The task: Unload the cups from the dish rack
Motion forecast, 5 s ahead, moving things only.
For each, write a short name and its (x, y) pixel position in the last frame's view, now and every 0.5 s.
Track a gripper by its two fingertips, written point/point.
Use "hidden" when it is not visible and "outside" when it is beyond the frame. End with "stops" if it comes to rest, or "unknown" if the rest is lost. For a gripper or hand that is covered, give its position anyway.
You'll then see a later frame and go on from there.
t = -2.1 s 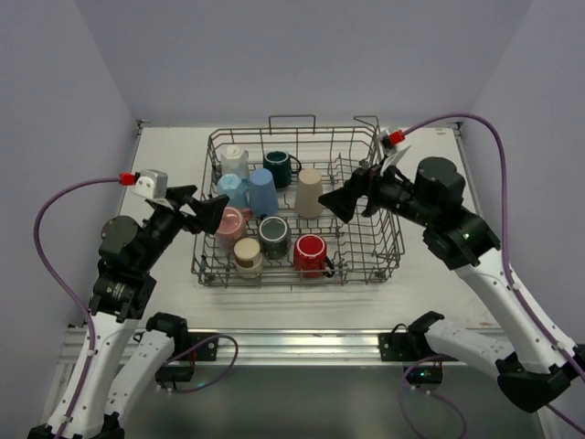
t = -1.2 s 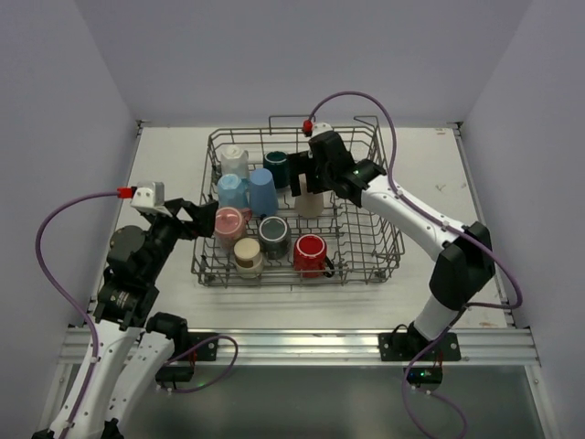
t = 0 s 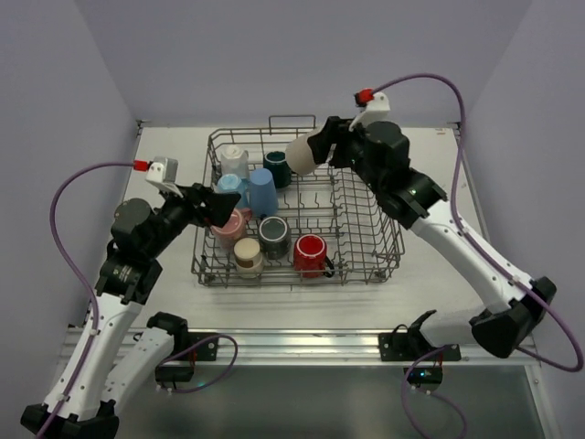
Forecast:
beige tumbler: (305, 152) (282, 178) (265, 186) (243, 156) (179, 97) (160, 155) (165, 172) (162, 171) stops
robot's left gripper: (211, 188)/(238, 194) (240, 186)/(250, 190) (249, 188)/(253, 190) (243, 160)/(243, 160) (181, 100)/(182, 99) (171, 152)/(172, 152) (172, 170)/(172, 170) (160, 170)/(171, 167) (149, 165)/(175, 157) (154, 147)/(184, 133) (194, 182)/(221, 184)
robot's right gripper: (311, 139)/(336, 137) (300, 164)/(308, 166) (285, 172)/(287, 176) (278, 175)/(282, 179) (299, 202)/(316, 194) (299, 220)/(319, 210) (300, 219)/(321, 208) (298, 220)/(320, 210) (289, 221)/(312, 210) (275, 201)/(299, 190) (254, 187)/(282, 175)

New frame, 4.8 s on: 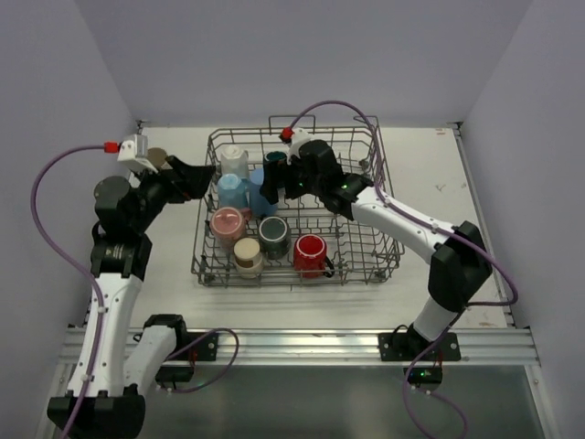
blue tumbler: (262, 192) (262, 192) (262, 192) (272, 156) (275, 171) (259, 176) (233, 134) hidden hidden (153, 140) (153, 141)
robot's left gripper: (186, 169)/(213, 167) (201, 185)/(230, 191) (200, 188)/(230, 193) (219, 187)/(242, 192) (245, 184)/(253, 187) (251, 185)/(252, 185) (234, 144)/(234, 144) (172, 88)/(173, 87) (147, 127)/(149, 127) (162, 144)/(163, 143) (161, 144)/(162, 144)
robot's right gripper: (262, 191)/(289, 179) (251, 186)/(277, 176) (251, 184)/(271, 176) (269, 143)/(292, 139) (283, 159)/(296, 158) (271, 162)/(279, 163) (279, 183)/(290, 186) (305, 210)/(324, 202) (310, 223)/(330, 214) stops

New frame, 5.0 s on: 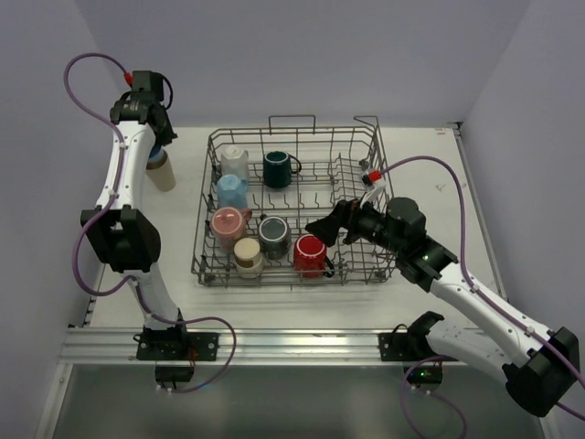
blue tumbler: (153, 141) (153, 147) (152, 151) (156, 159) stops
robot's left gripper: (161, 144)/(162, 144) (161, 150)/(162, 150) (160, 153)/(162, 152) (159, 154)/(165, 153) (154, 145)/(169, 141) (174, 135)/(199, 130) (186, 191)/(213, 191) (147, 191)/(183, 187) (138, 195)/(173, 188) (142, 194)/(177, 187) (144, 193)/(179, 187)
robot's right gripper: (307, 226)/(328, 217) (305, 227)/(326, 220) (302, 228)/(324, 220) (299, 227)/(321, 220) (294, 226)/(316, 217) (277, 225)/(300, 210) (267, 229)/(291, 212) (220, 239)/(243, 214) (219, 238)/(240, 211) (214, 235)/(236, 209) (211, 230)/(235, 209)

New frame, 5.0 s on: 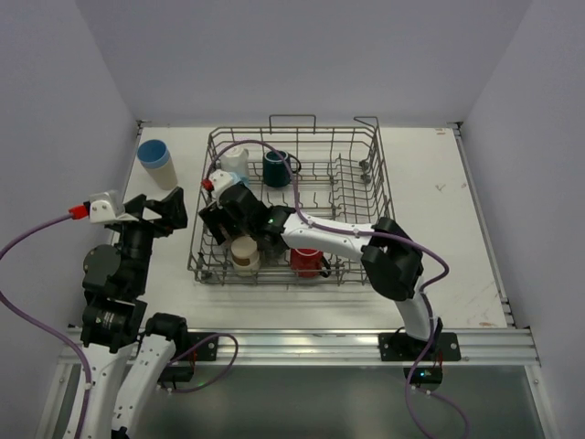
pink patterned mug: (226, 228) (231, 223) (229, 201) (251, 189) (242, 194) (235, 194) (202, 175) (163, 176) (160, 195) (155, 206) (151, 204)
light blue mug: (232, 191) (233, 199) (234, 203) (234, 203) hidden (234, 203) stops
cream cup with brown band: (245, 255) (252, 263) stops
robot's left gripper: (144, 193)/(180, 187) (160, 192)/(194, 189) (178, 188)/(207, 188) (211, 207)/(228, 207) (232, 210)/(237, 209) (233, 204)/(233, 204) (206, 177)/(207, 176) (169, 184)/(172, 183) (169, 204)/(171, 204) (163, 204)/(165, 203) (158, 203)/(163, 202)
robot's right gripper: (213, 229)/(235, 210) (221, 234)/(245, 217) (214, 201)/(241, 190) (253, 182)/(272, 183) (245, 182)/(255, 185) (242, 186)/(247, 191) (245, 203)/(253, 205) (261, 216)/(278, 207) (271, 225)/(292, 208) stops

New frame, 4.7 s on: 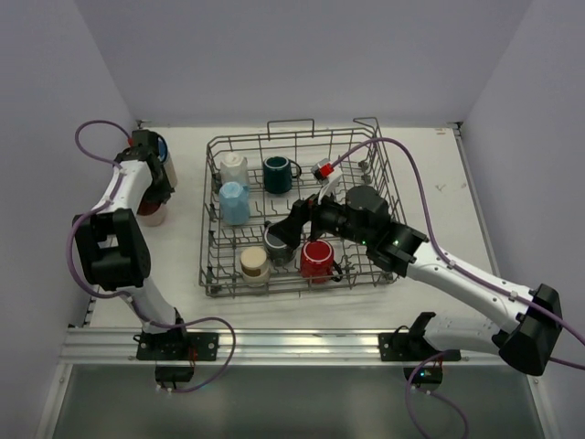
light blue mug: (234, 203) (234, 203) (234, 203) (234, 203) (234, 203) (235, 203) (237, 205) (247, 195) (255, 185) (254, 181) (247, 185)
robot's left gripper: (160, 203)/(163, 202) (149, 201)/(166, 196) (143, 192)/(170, 181) (167, 189)/(196, 183) (196, 186)/(224, 191) (191, 184)/(221, 189) (189, 184)/(220, 188) (196, 186)/(224, 190) (218, 204)/(235, 206) (237, 208)/(244, 206) (240, 196)/(243, 196)
robot's right gripper: (269, 228)/(292, 211) (268, 229)/(290, 212) (260, 230)/(283, 213) (237, 210)/(263, 193) (223, 200)/(250, 186) (218, 196)/(244, 185) (221, 195)/(244, 187) (226, 168)/(250, 166) (258, 167)/(275, 173) (257, 160)/(269, 166) (250, 166)/(260, 174)

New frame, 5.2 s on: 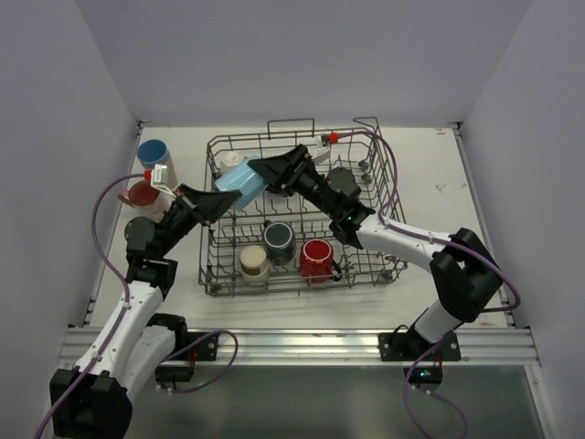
light blue mug: (243, 183) (206, 169) hidden hidden (160, 243) (159, 242) (159, 241) (159, 241) (159, 241) (159, 241) hidden
robot's left gripper: (239, 192)/(239, 192) (214, 175)/(214, 175) (168, 213)/(170, 213) (174, 241)/(175, 241) (173, 243)/(174, 243) (167, 244)/(173, 242) (158, 234)/(171, 230) (156, 195)/(173, 189) (219, 158)/(252, 156) (220, 151)/(251, 152) (220, 161)/(250, 162)
robot's right gripper: (249, 163)/(256, 172) (254, 178)/(264, 185) (267, 193)/(284, 189) (270, 202)/(290, 192) (266, 203)/(288, 191) (268, 203)/(290, 191) (268, 203)/(290, 191) (269, 203)/(291, 190) (282, 200)/(305, 187) (288, 205)/(310, 192) (285, 206)/(307, 194)

